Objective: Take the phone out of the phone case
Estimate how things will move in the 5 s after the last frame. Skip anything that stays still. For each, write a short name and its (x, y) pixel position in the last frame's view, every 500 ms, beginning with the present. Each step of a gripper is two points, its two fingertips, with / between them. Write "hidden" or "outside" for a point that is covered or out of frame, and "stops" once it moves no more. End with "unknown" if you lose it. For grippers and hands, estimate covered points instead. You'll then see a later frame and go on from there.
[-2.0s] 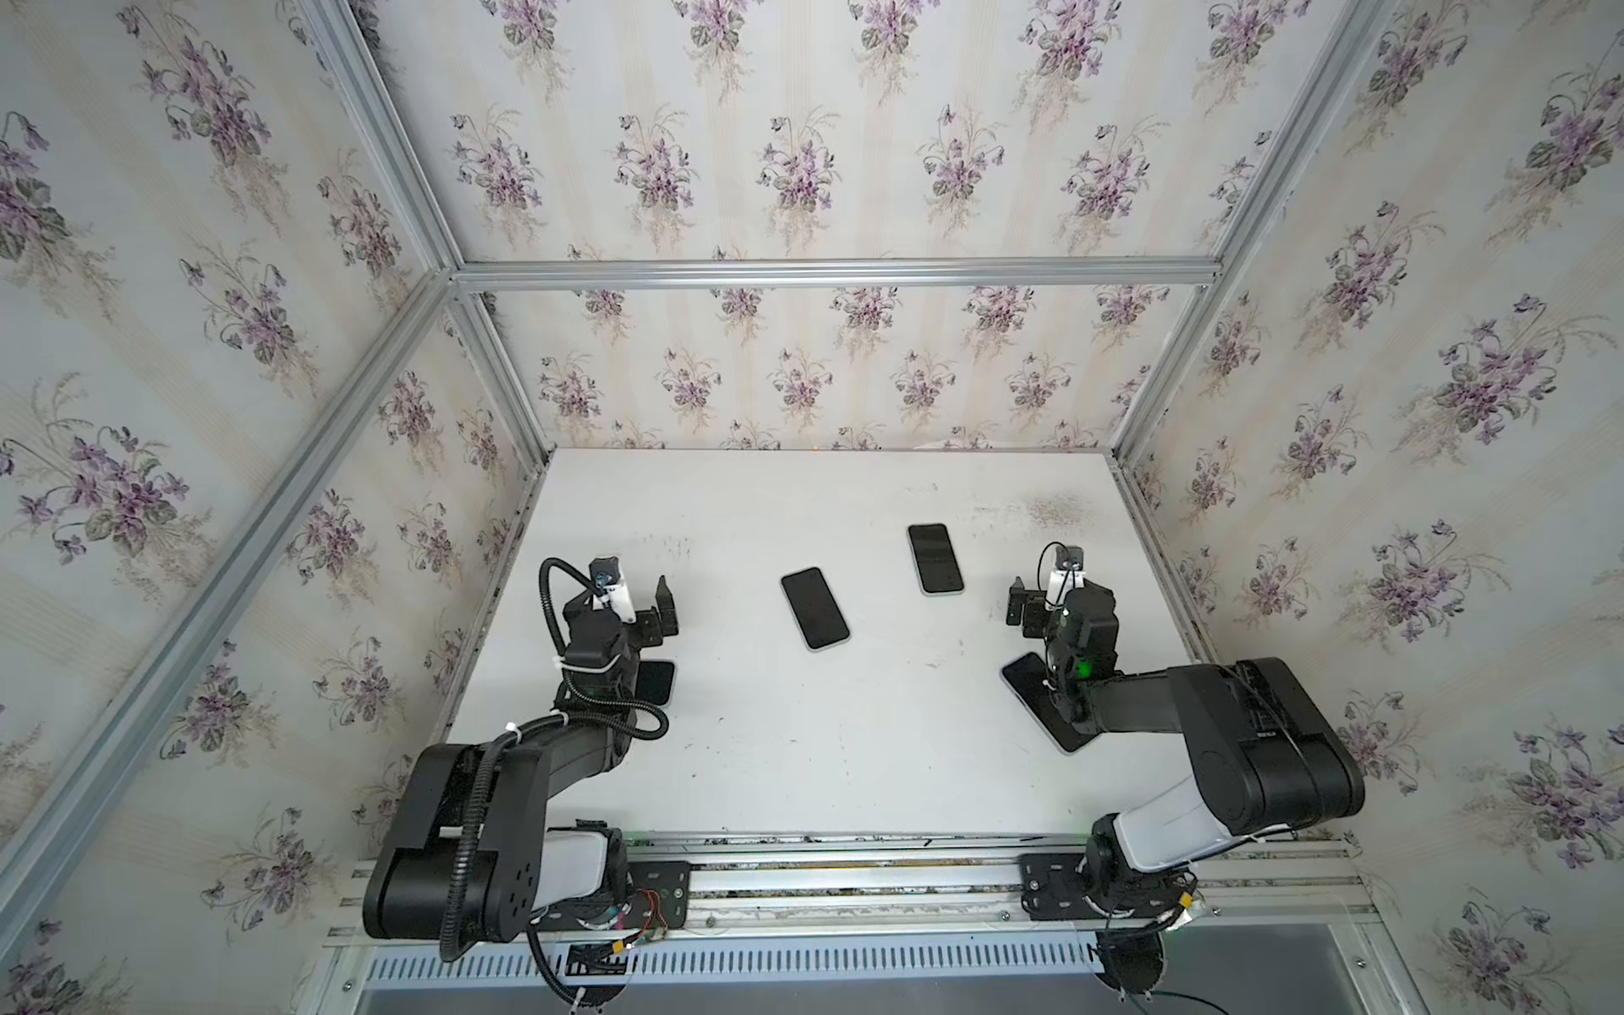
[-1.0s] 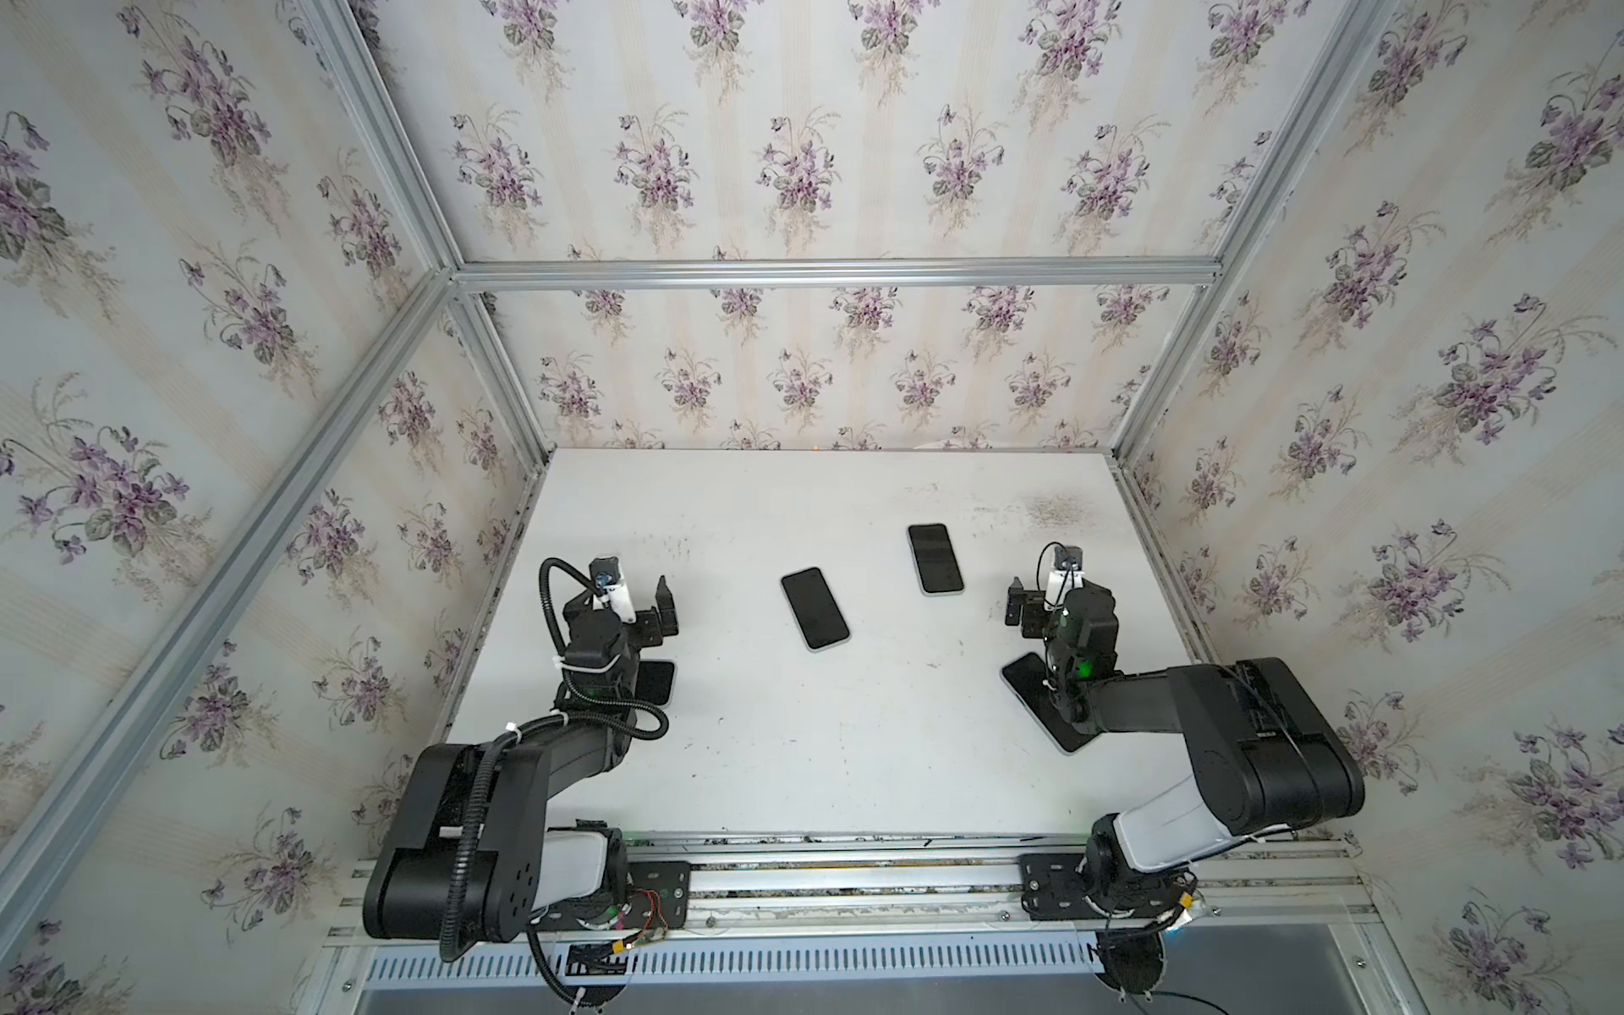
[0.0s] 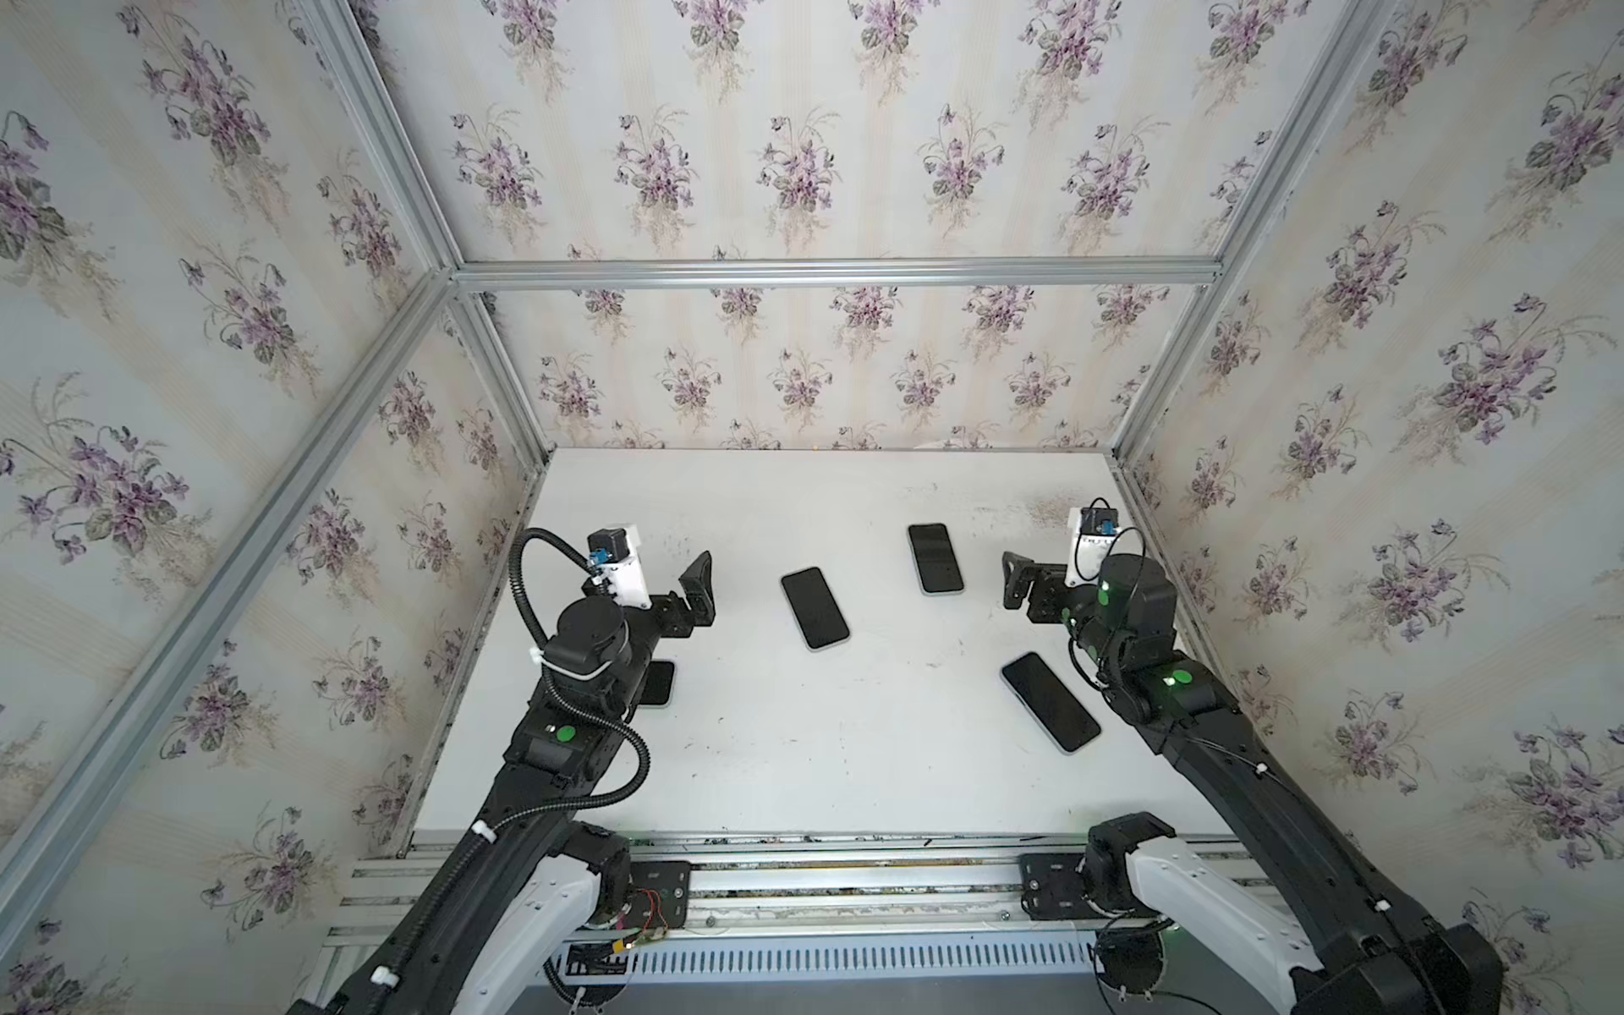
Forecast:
black phone in pale case: (1051, 700) (1051, 700) (1051, 700) (1051, 700) (1051, 700) (1051, 700) (1051, 700) (1046, 700) (1022, 698) stops
robot's left gripper: (639, 557)/(707, 556) (703, 609)/(766, 621) (710, 620)/(773, 637) (709, 622)/(773, 639) stops
robot's right gripper: (1004, 557)/(1068, 558) (1016, 652)/(1082, 667) (1053, 669)/(1112, 706) (1040, 671)/(1093, 711) (1031, 667)/(1081, 706) (1046, 658)/(1099, 696) (1039, 654)/(1087, 694) (1027, 654)/(1068, 693) (1016, 672)/(1056, 713) (986, 707)/(1041, 732) (989, 724)/(1053, 735)

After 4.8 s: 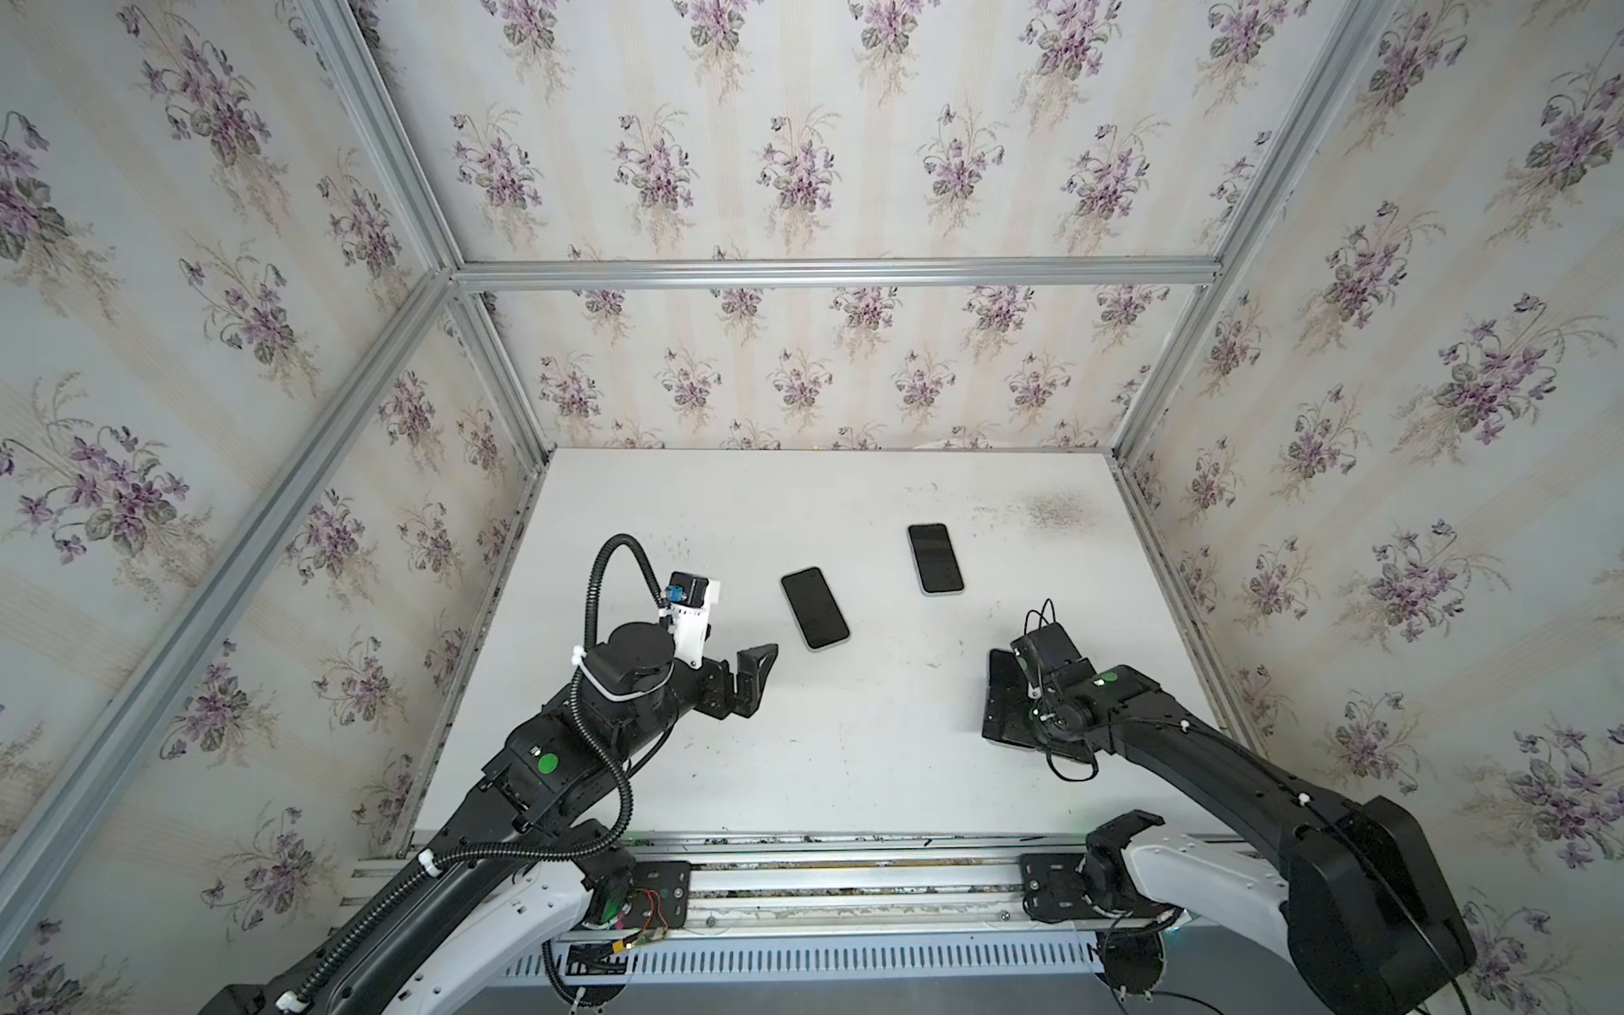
black phone in pale case: (1012, 698) (1012, 698) (1012, 698) (1013, 697) (1016, 694) (1004, 688) (969, 671) (917, 644) (908, 641) (902, 639) (882, 607)
robot's left gripper: (712, 629)/(775, 649) (714, 631)/(777, 652) (714, 631)/(777, 652) (716, 632)/(779, 653) (719, 634)/(782, 655) (752, 637)/(810, 655) (785, 632)/(839, 645) (834, 612)/(884, 616) (857, 619)/(886, 617) (874, 622)/(886, 620) (875, 616)/(879, 616)
robot's right gripper: (987, 723)/(1051, 740) (988, 723)/(1051, 735) (983, 718)/(1048, 732) (988, 713)/(1048, 729) (993, 712)/(1045, 725) (980, 702)/(1029, 714) (946, 691)/(992, 693) (898, 680)/(941, 662) (892, 680)/(934, 658) stops

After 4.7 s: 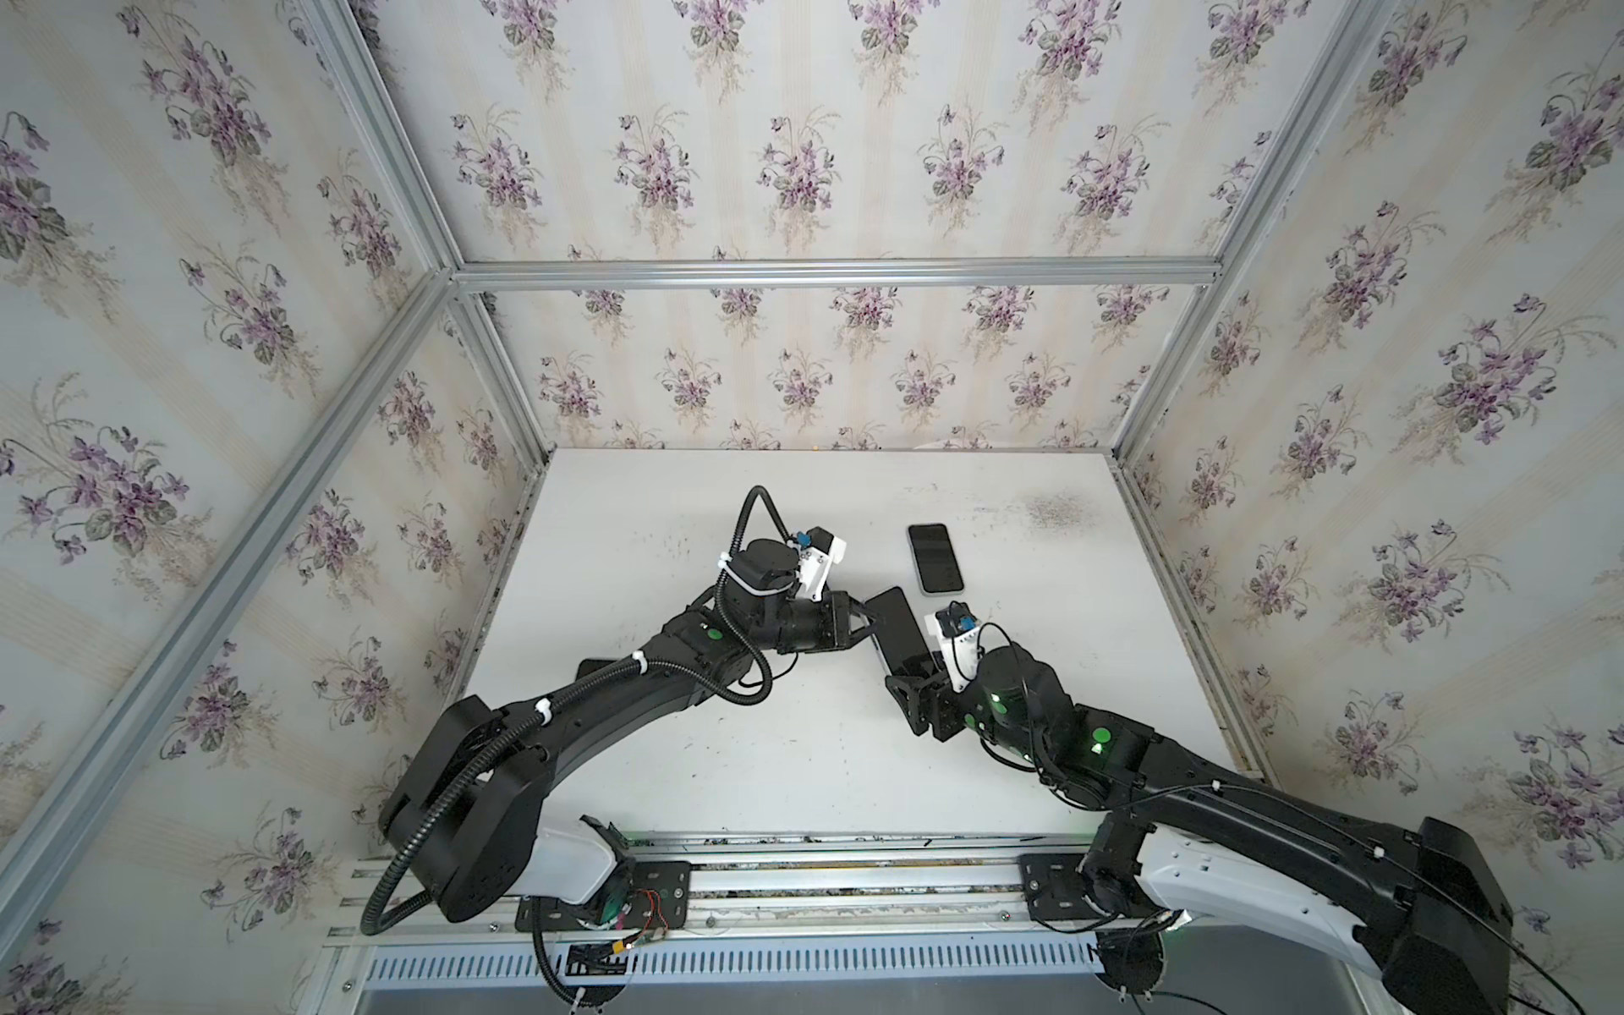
black phone in pale case: (901, 639) (869, 585) (837, 531) (815, 487) (812, 487) (815, 490) (817, 492) (832, 505) (830, 507) (822, 518) (820, 535)
robot's left gripper: (878, 622)/(884, 621) (844, 577)/(848, 577) (775, 475)/(779, 477) (769, 472)/(772, 475) (768, 474)/(770, 476) (770, 478)/(772, 480) (772, 476)/(774, 479) (786, 488)/(788, 490) (788, 488)/(791, 489) (782, 498)/(785, 501) (783, 514)/(787, 516)
robot's right gripper: (888, 680)/(930, 657) (877, 681)/(925, 648) (833, 666)/(863, 626) (838, 581)/(839, 561) (847, 572)/(843, 554) (842, 563)/(838, 554) (839, 566)/(837, 561) (850, 581)/(851, 573) (861, 587)/(877, 557) (885, 586)/(915, 540) (853, 635)/(866, 587)

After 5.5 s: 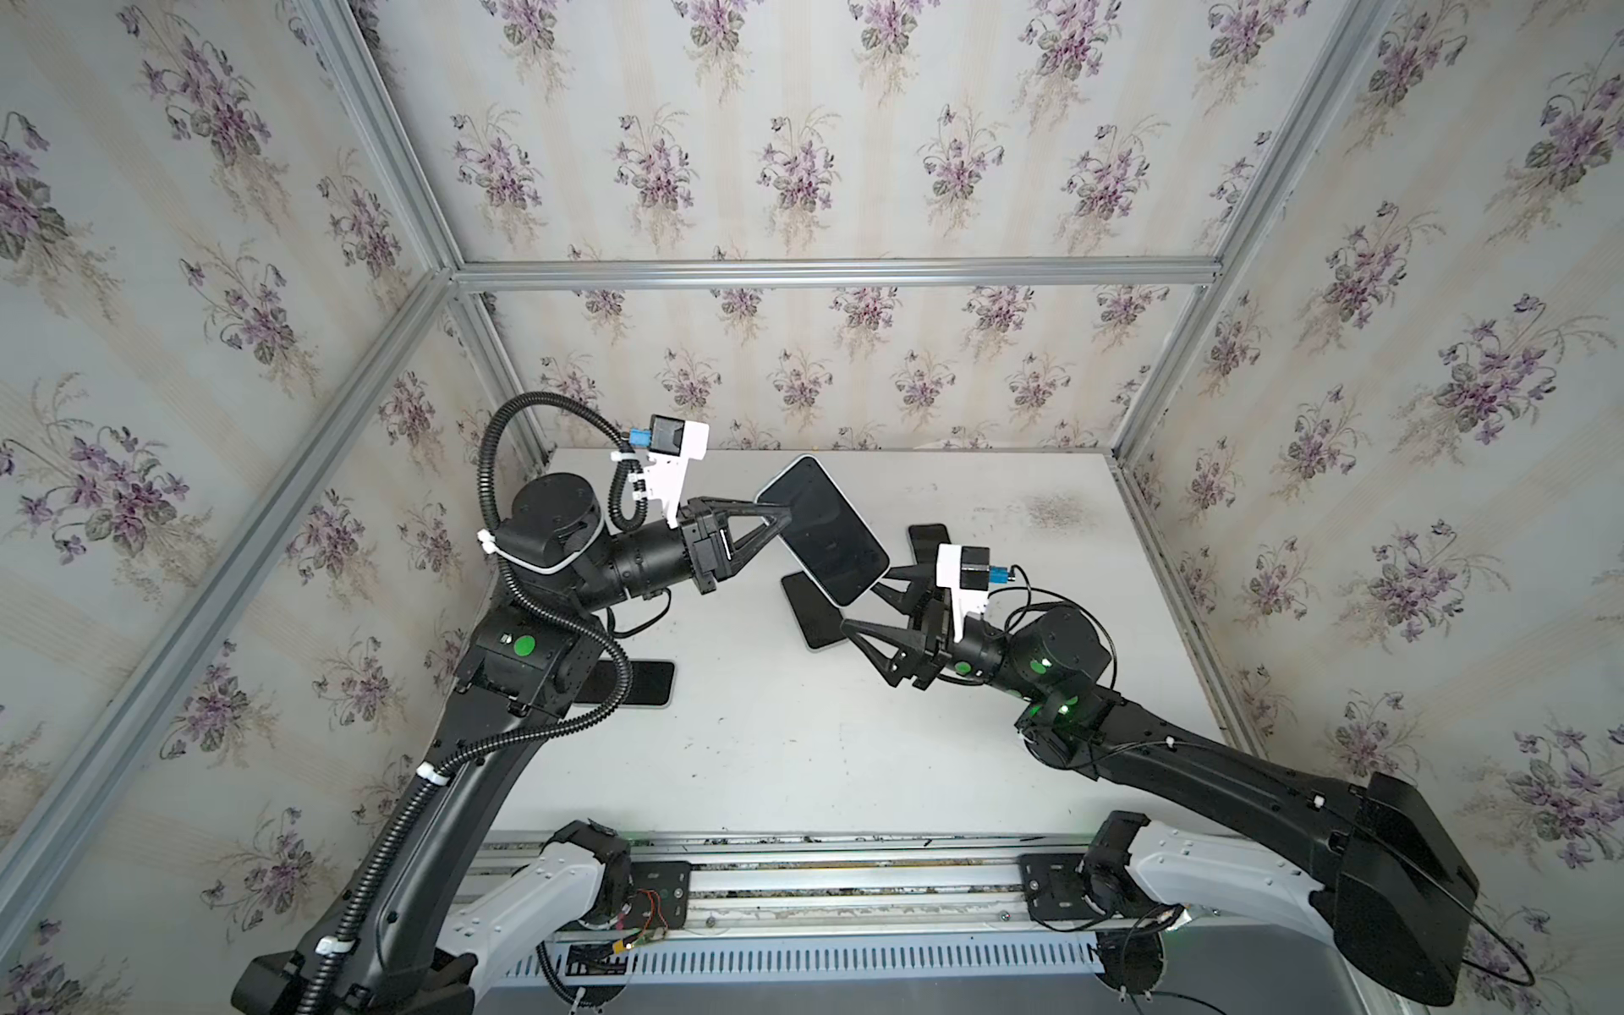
black phone in pale case: (822, 530) (827, 533) (834, 538) (832, 538) (835, 536) (842, 540) (841, 540) (844, 542) stops
robot's right gripper: (843, 625)/(857, 575) (842, 613)/(859, 569) (841, 606)/(864, 563) (860, 629)/(878, 579) (862, 615)/(883, 572) (860, 613)/(884, 570) (864, 630)/(882, 579) (867, 618)/(889, 573) (849, 603)/(875, 566) (866, 633)/(887, 587) (882, 634)/(892, 594)

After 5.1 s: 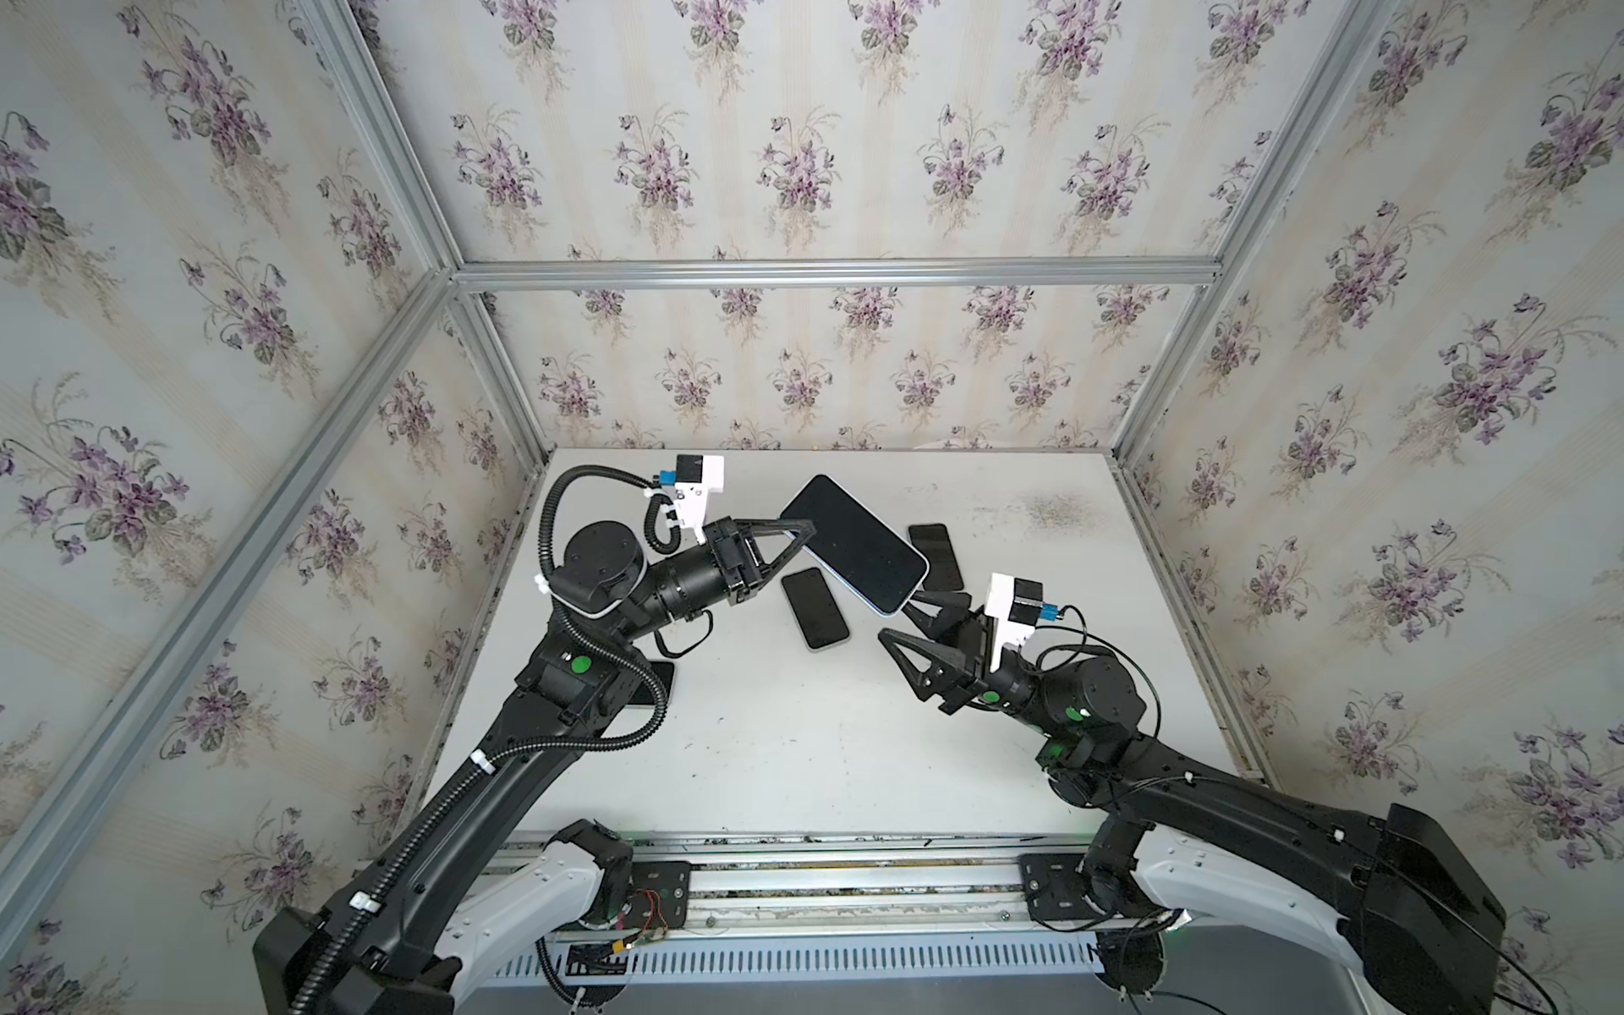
black phone in pale case: (855, 543) (856, 544) (862, 548) (858, 546) (860, 545) (859, 541) (877, 550) (849, 544) (828, 600) (840, 622) (843, 632)
robot's left gripper: (811, 528)/(812, 526) (811, 527)/(812, 525) (816, 530)/(817, 528) (813, 531)/(813, 528) (813, 531)/(814, 528) (815, 528)/(816, 525) (827, 533)/(828, 530) (797, 498)/(799, 498) (810, 578)/(813, 585) (821, 601)/(823, 610) (825, 612)/(826, 621)
robot's right gripper: (881, 633)/(891, 595) (881, 622)/(890, 587) (874, 604)/(889, 575) (884, 632)/(893, 592) (885, 621)/(892, 592) (886, 608)/(893, 582) (873, 578)/(884, 563) (938, 586)/(970, 549) (888, 638)/(905, 592) (894, 694)/(889, 651) (883, 695)/(878, 662)

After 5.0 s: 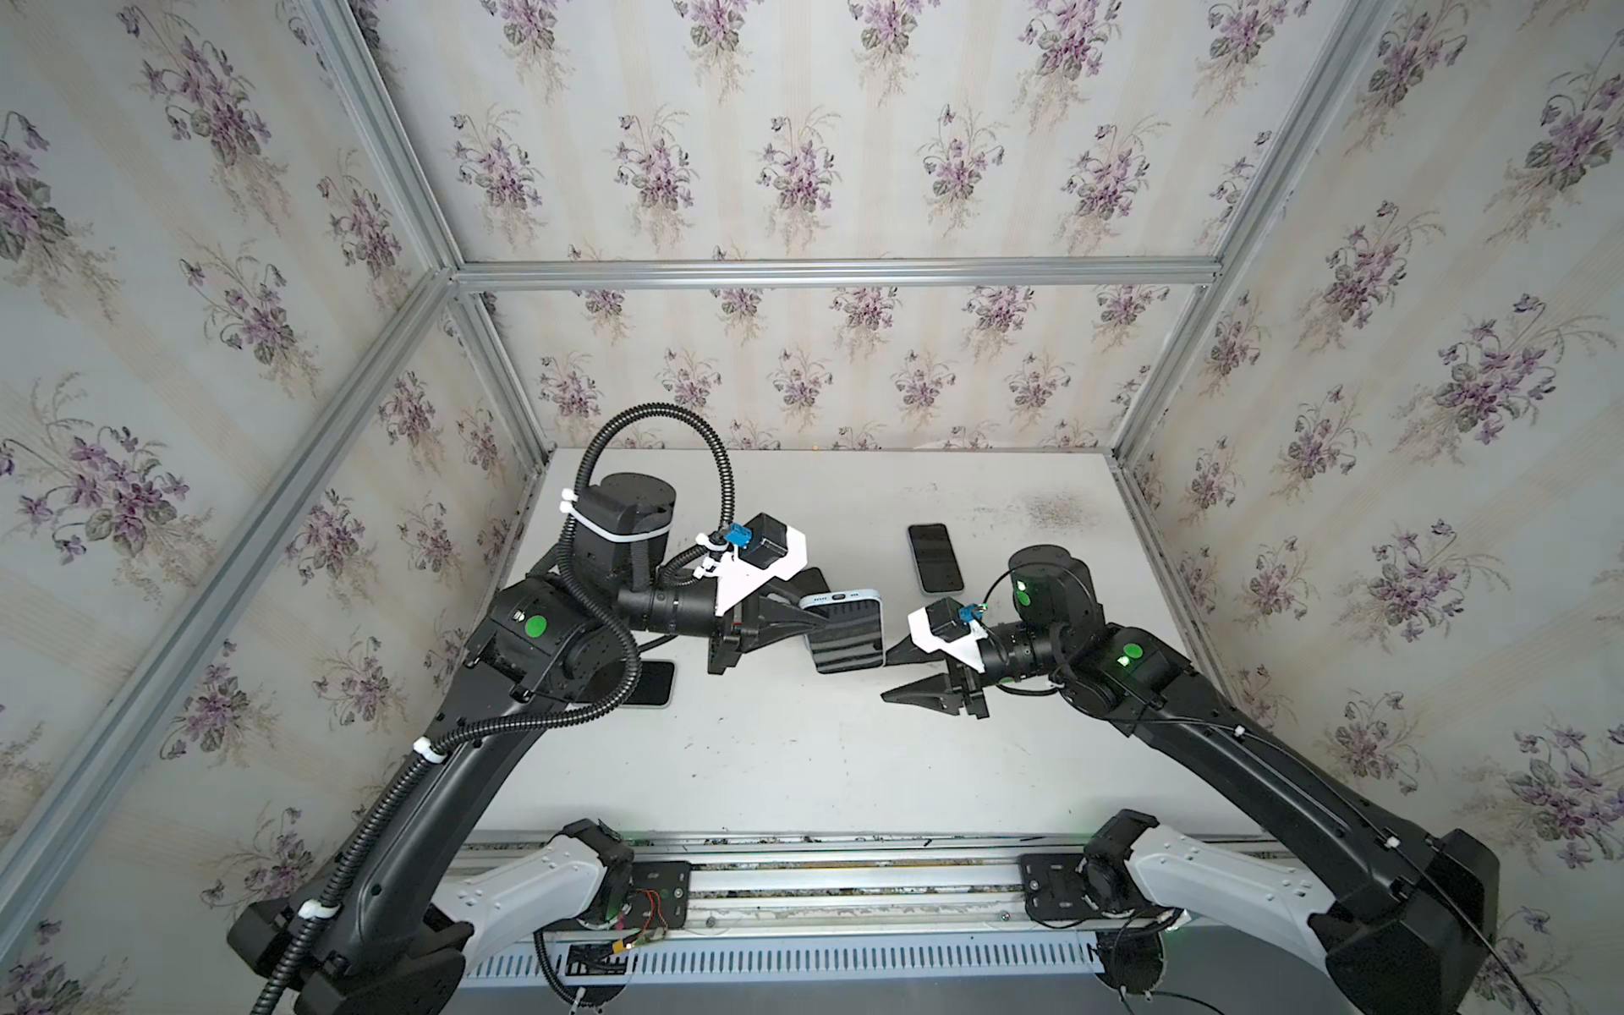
black phone in pale case: (843, 632) (848, 637) (850, 642) (848, 640) (848, 639) (852, 637) (858, 627) (865, 632) (804, 543) (800, 530) (812, 538)
robot's left gripper: (825, 612)/(826, 621) (830, 617)/(830, 626) (831, 621)/(832, 630) (831, 619)/(832, 628) (832, 619)/(833, 628) (839, 616)/(840, 625) (860, 601)/(861, 609) (866, 594)/(867, 601) (779, 510)/(781, 511) (765, 496)/(765, 494) (779, 507)/(778, 505)
robot's right gripper: (884, 695)/(878, 662) (882, 688)/(879, 666) (878, 677)/(875, 659) (878, 683)/(875, 661) (876, 677)/(875, 668) (873, 679)/(872, 670) (862, 666)/(861, 657) (861, 631)/(869, 600) (909, 601)/(941, 572) (841, 638)/(855, 623) (832, 629)/(840, 615)

